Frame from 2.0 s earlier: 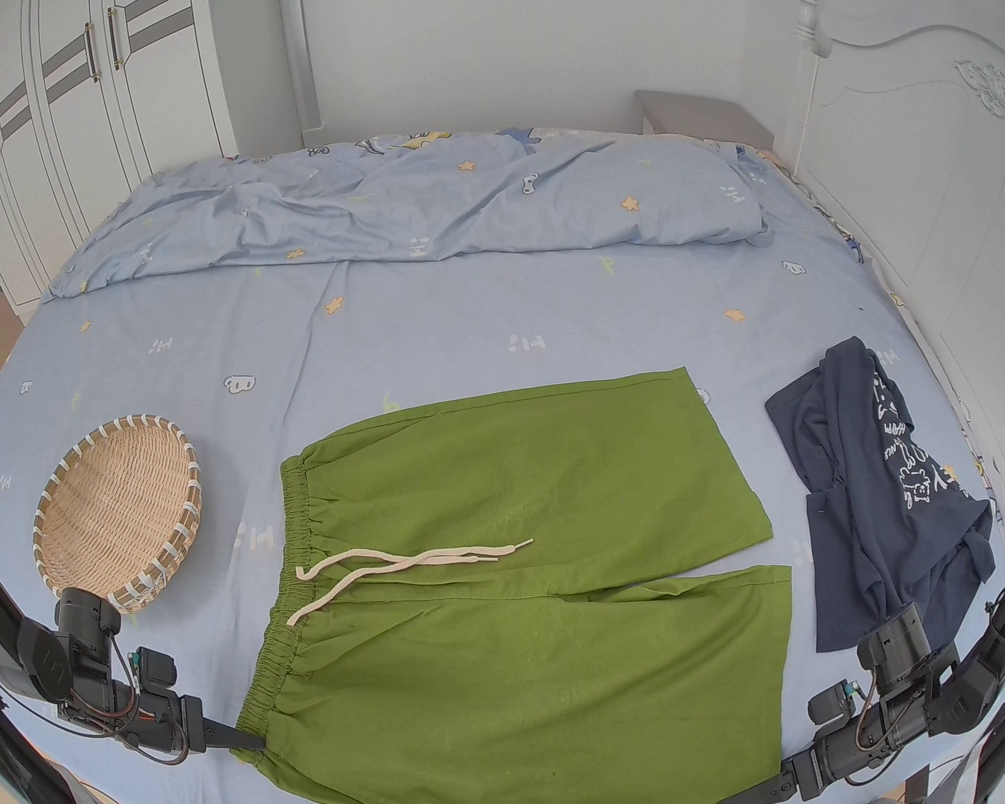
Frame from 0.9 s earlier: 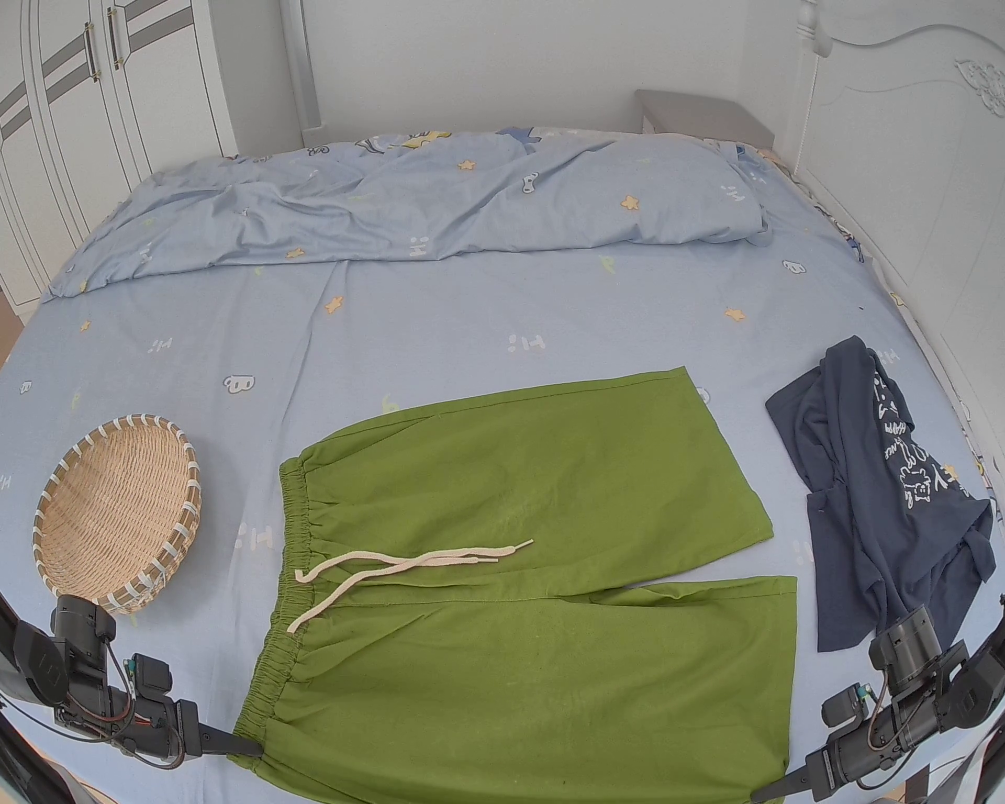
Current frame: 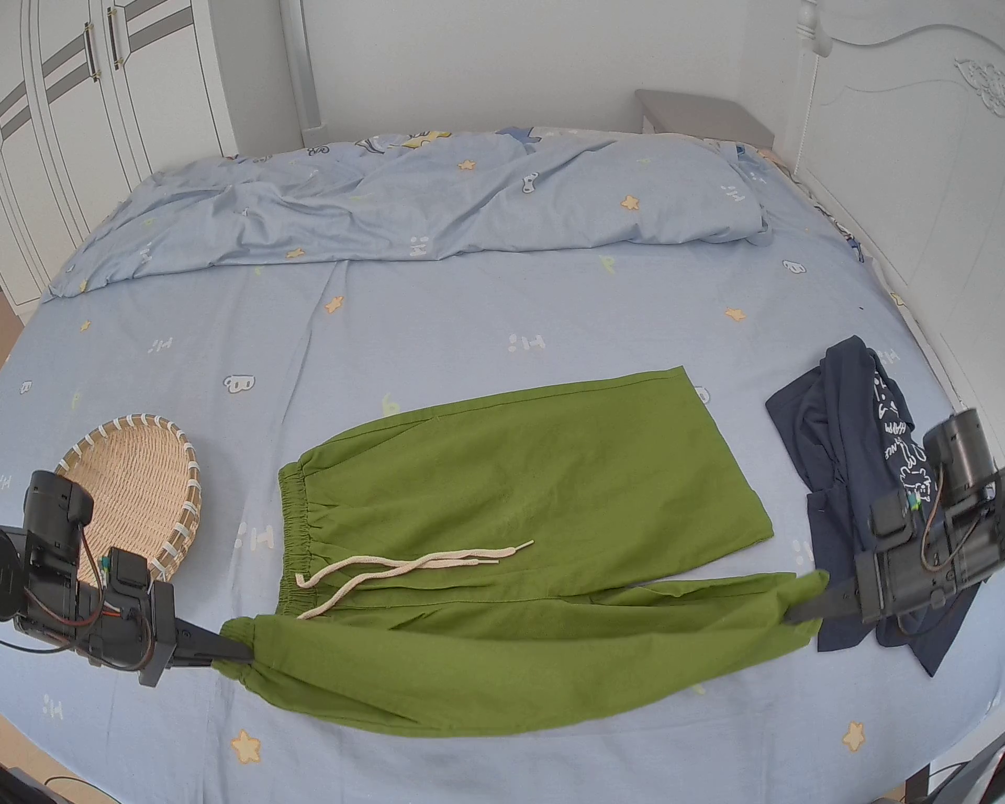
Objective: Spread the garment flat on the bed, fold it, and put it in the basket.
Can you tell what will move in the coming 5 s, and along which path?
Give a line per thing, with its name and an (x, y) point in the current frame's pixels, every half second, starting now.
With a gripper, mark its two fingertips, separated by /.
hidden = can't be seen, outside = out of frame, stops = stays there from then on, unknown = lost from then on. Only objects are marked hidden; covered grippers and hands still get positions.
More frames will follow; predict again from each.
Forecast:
green shorts: (525, 562) (527, 535) (529, 508) (531, 488) (528, 493) (523, 498) (523, 496) stops
robot's left gripper: (241, 652)/(244, 648) (251, 513)/(255, 507) (268, 470)/(272, 465) (269, 470)/(273, 464) (274, 477)/(281, 466) (288, 486)/(323, 424) (315, 487)/(352, 426) (311, 413)/(331, 351) (305, 436)/(322, 372) (269, 488)/(291, 441) (280, 544)/(310, 512)
robot's right gripper: (782, 620)/(785, 620) (772, 467)/(775, 469) (751, 376)/(754, 379) (732, 355)/(736, 357) (716, 380)/(721, 382) (680, 389)/(726, 408) (679, 386)/(725, 406) (679, 389)/(724, 408) (684, 387)/(730, 406) (704, 402)/(750, 422) (711, 416)/(757, 432)

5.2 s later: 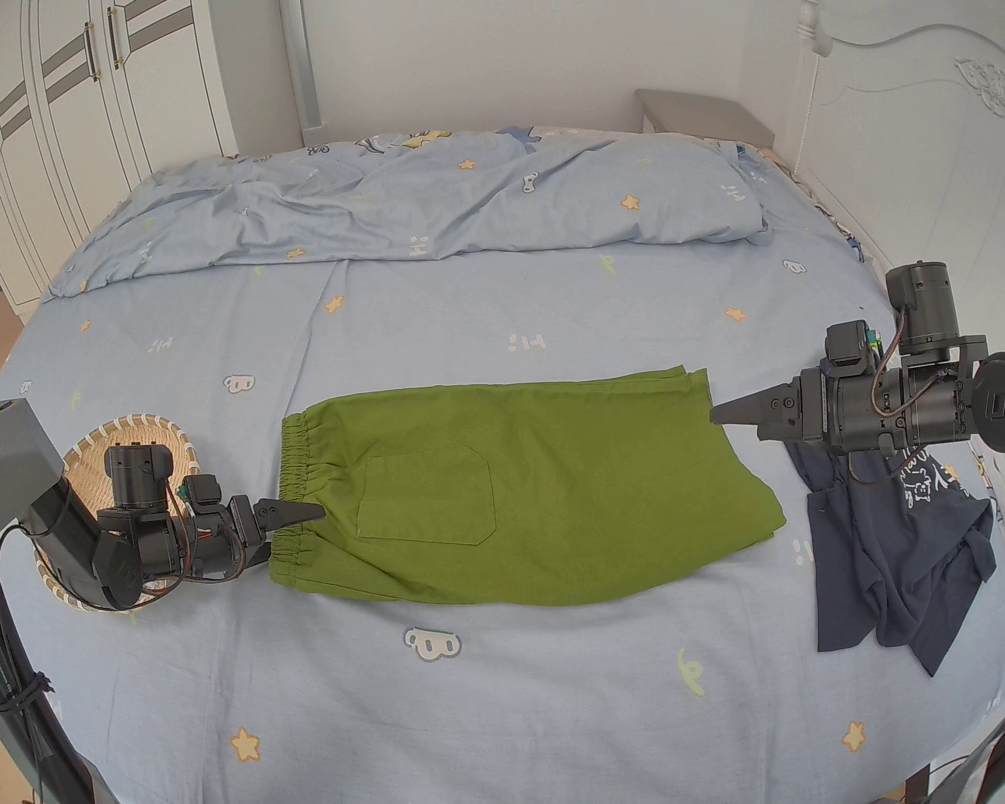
green shorts: (521, 488) (520, 489) (509, 490) (483, 491) (482, 492) (483, 494) (485, 495) (487, 521) (488, 590) (484, 669) (463, 668)
robot's left gripper: (287, 543)/(316, 510) (302, 531)/(324, 490) (289, 515)/(292, 506) (263, 492)/(265, 483) (263, 491)/(265, 482) (266, 492)/(268, 483) (265, 493)/(266, 484) (263, 516)/(265, 507) (233, 590)/(236, 583) (217, 664)/(220, 659) (216, 670)/(220, 666)
robot's right gripper: (708, 419)/(754, 433) (706, 419)/(752, 434) (717, 413)/(762, 432) (712, 447)/(756, 467) (696, 502)/(732, 525) (685, 514)/(716, 538) (712, 520)/(714, 523) (731, 505)/(733, 508) (744, 618)/(746, 620) (743, 714)/(745, 714) (732, 709)/(757, 707)

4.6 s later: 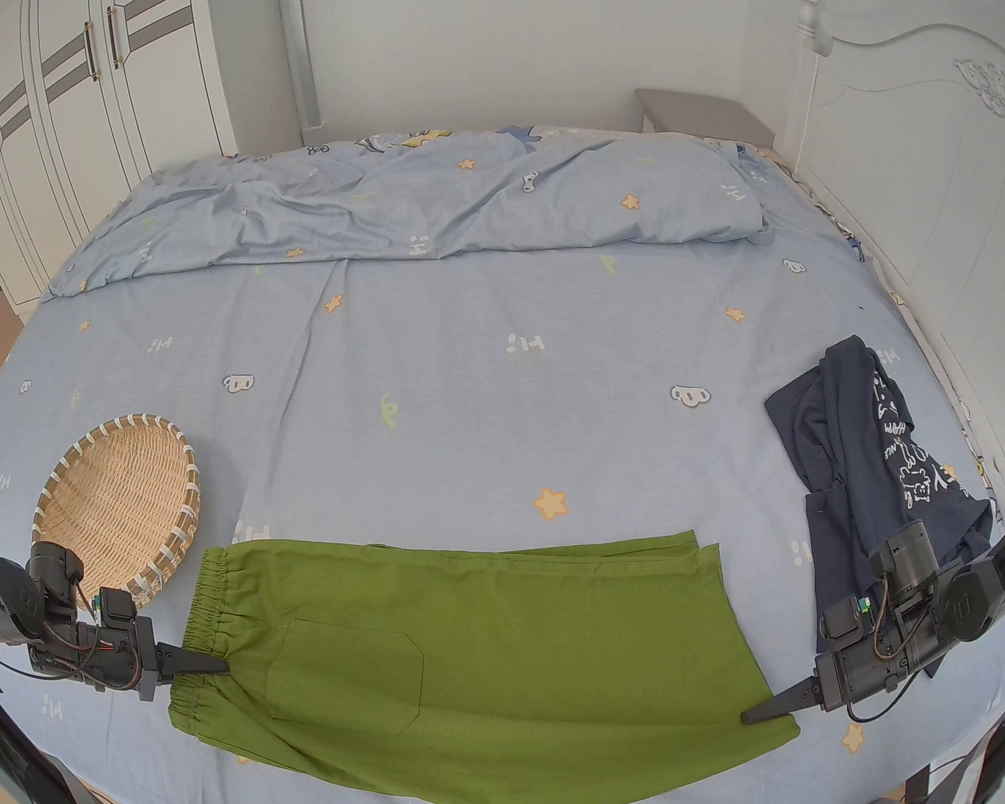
green shorts: (484, 669) (458, 667) (430, 663) (411, 653) (454, 653) (489, 657) (512, 665) (534, 674) stops
robot's left gripper: (216, 665)/(219, 660) (214, 671)/(217, 666) (162, 630)/(168, 627) (148, 595)/(154, 594) (234, 616)/(244, 622) (410, 633)/(427, 642) (519, 660)/(539, 668) (571, 647)/(702, 683) (494, 628)/(597, 615) (382, 651)/(438, 634) (391, 687)/(447, 672)
robot's right gripper: (743, 716)/(745, 716) (737, 693)/(763, 692) (777, 531)/(807, 543) (792, 503)/(819, 515) (790, 506)/(817, 516) (786, 510)/(815, 519) stops

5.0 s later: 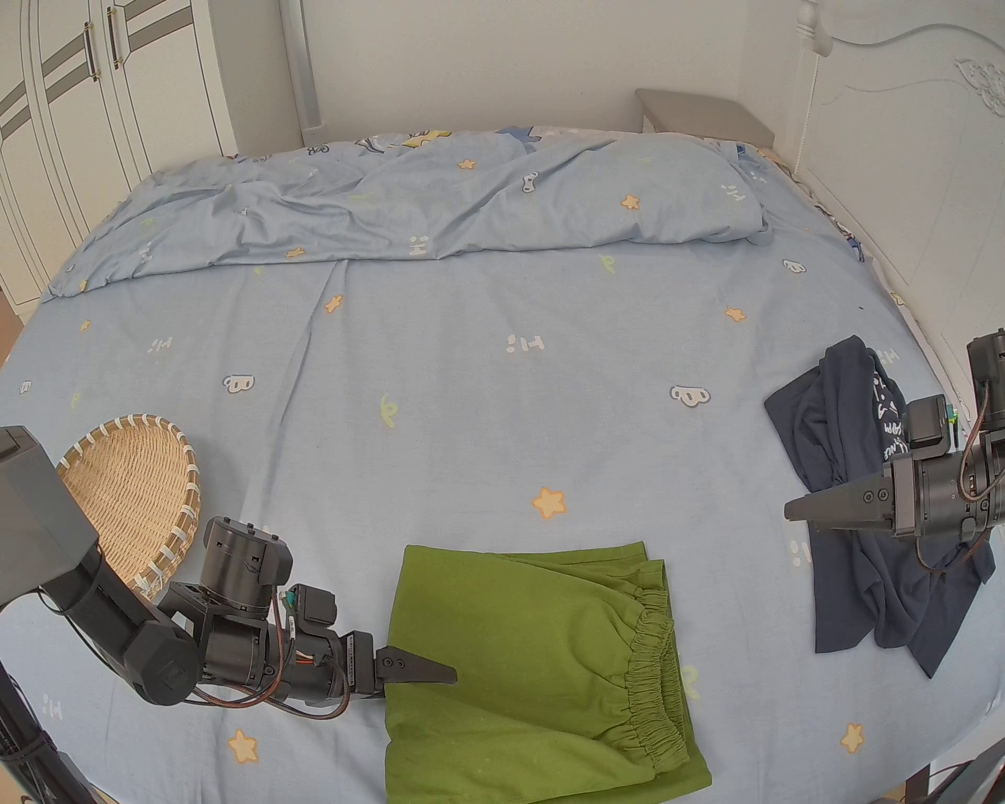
green shorts: (539, 678) (543, 677) (523, 667) (488, 650) (447, 614) (448, 620) (454, 638) (446, 626) (364, 515) (276, 461) (242, 483)
robot's left gripper: (391, 687)/(447, 672) (443, 692)/(501, 669) (481, 693)/(486, 691) (434, 641)/(439, 637) (398, 569)/(403, 564) (410, 580)/(415, 575) (418, 601)/(423, 598) (447, 598)/(454, 595) (331, 441)/(335, 438) (196, 330)/(198, 325) (166, 420)/(168, 415)

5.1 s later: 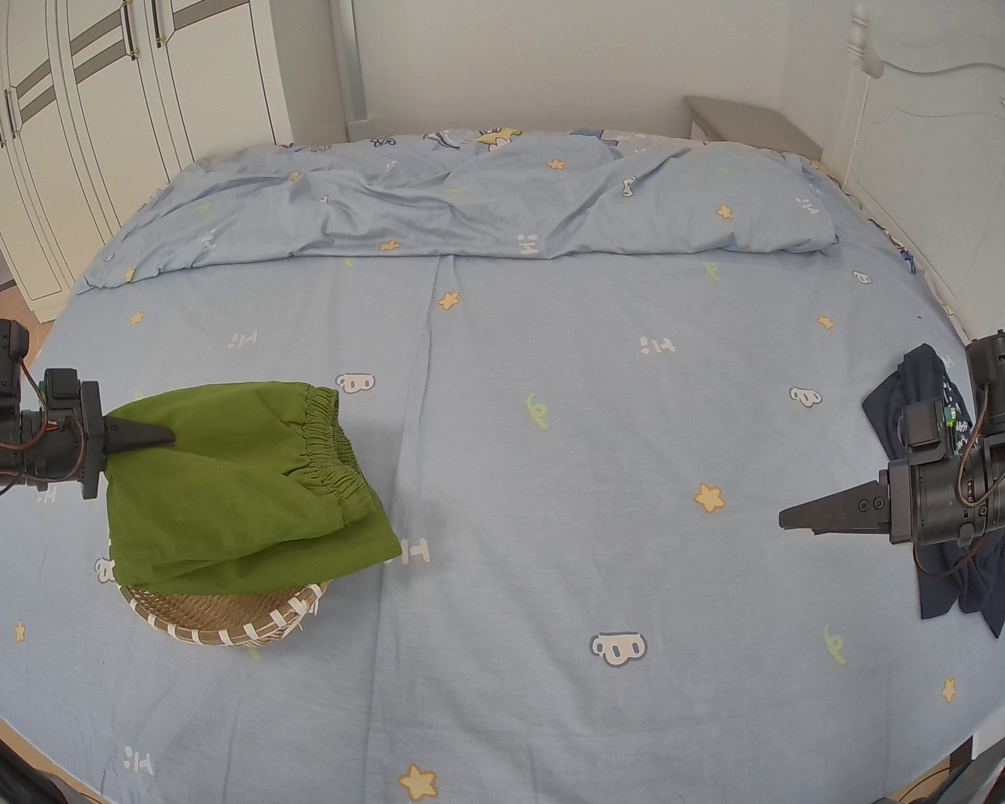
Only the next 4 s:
green shorts: (243, 488) (251, 517) stops
robot's left gripper: (165, 436)/(166, 431) (187, 535)/(191, 532) (203, 563)/(208, 560) (150, 567)/(208, 541) (103, 528)/(164, 502) (43, 559)/(95, 542) (37, 721)/(82, 741) (50, 707)/(101, 735) (38, 663)/(113, 710)
robot's right gripper: (778, 522)/(809, 526) (775, 530)/(806, 531) (774, 530)/(805, 532) (774, 531)/(805, 532) (784, 524)/(813, 524) (870, 579)/(903, 547) (907, 716)/(946, 654) (917, 724)/(963, 668) (940, 675)/(986, 644)

